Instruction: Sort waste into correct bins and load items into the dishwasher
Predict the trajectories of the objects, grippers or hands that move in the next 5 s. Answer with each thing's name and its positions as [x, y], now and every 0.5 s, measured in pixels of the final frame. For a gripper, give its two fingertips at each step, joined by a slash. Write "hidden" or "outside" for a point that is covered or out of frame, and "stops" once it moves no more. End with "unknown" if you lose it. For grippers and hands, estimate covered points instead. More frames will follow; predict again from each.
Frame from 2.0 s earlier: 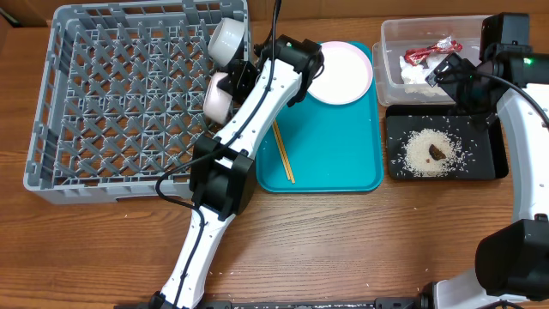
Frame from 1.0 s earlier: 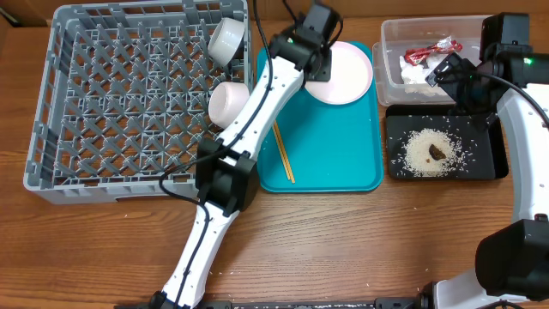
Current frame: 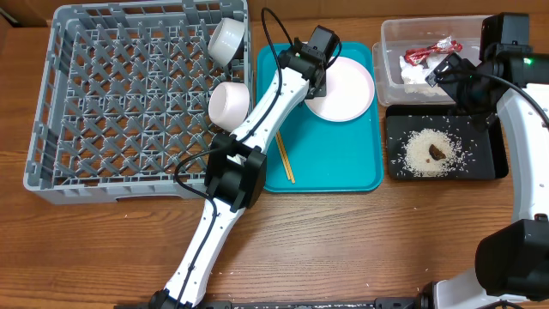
pink plate: [340, 88] hidden hidden hidden hidden [179, 41] stops
wooden chopstick: [280, 140] [280, 140] [280, 140] [280, 140] [280, 140] [280, 140] [280, 140] [280, 140] [287, 139] [296, 138] [305, 137]
robot's left gripper: [302, 88]/[302, 88] outside outside [140, 5]/[140, 5] [162, 23]/[185, 28] [206, 20]/[234, 26] [296, 108]/[314, 110] [285, 121]/[301, 118] [275, 124]/[291, 121] [278, 126]/[293, 123] [301, 127]/[301, 127]

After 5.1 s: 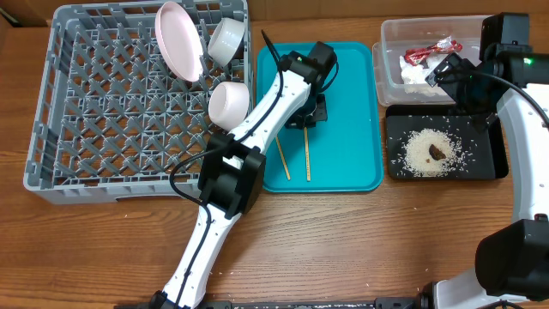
wooden chopstick: [306, 137] [237, 118] [186, 105] [202, 118] stops
wooden chopstick: [276, 137] [276, 137] [276, 137] [276, 137] [276, 137] [278, 133] [285, 110] [268, 90] [179, 95] [192, 123] [189, 124]
robot's left gripper: [305, 124]/[305, 124] [199, 42]/[199, 42] [174, 85]/[196, 85] [248, 63]/[271, 65] [272, 125]/[295, 121] [269, 144]/[290, 138] [294, 129]/[294, 129] [261, 63]/[261, 63] [180, 90]/[181, 90] [162, 93]/[196, 93] [131, 115]/[170, 108]

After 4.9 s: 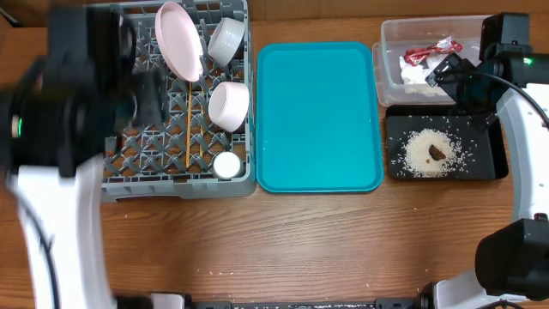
robot's left gripper: [118, 102]/[159, 95] [183, 160]/[233, 163] [180, 160]/[230, 163] [148, 158]/[199, 162] [145, 181]/[193, 182] stops
robot's right gripper: [433, 86]/[469, 117] [433, 86]/[469, 117] [433, 86]/[469, 117] [433, 86]/[469, 117] [433, 86]/[469, 117] [433, 86]/[469, 117] [435, 73]/[472, 102] [430, 62]/[481, 74] [418, 153]/[465, 159] [422, 161]/[470, 164] [408, 170]/[452, 173]

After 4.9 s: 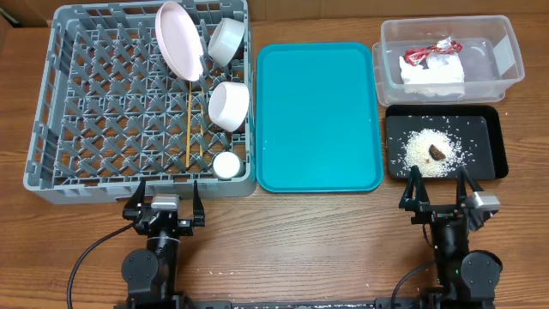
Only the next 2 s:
robot's right gripper: [413, 165]/[459, 166] [407, 171]/[451, 174] stops

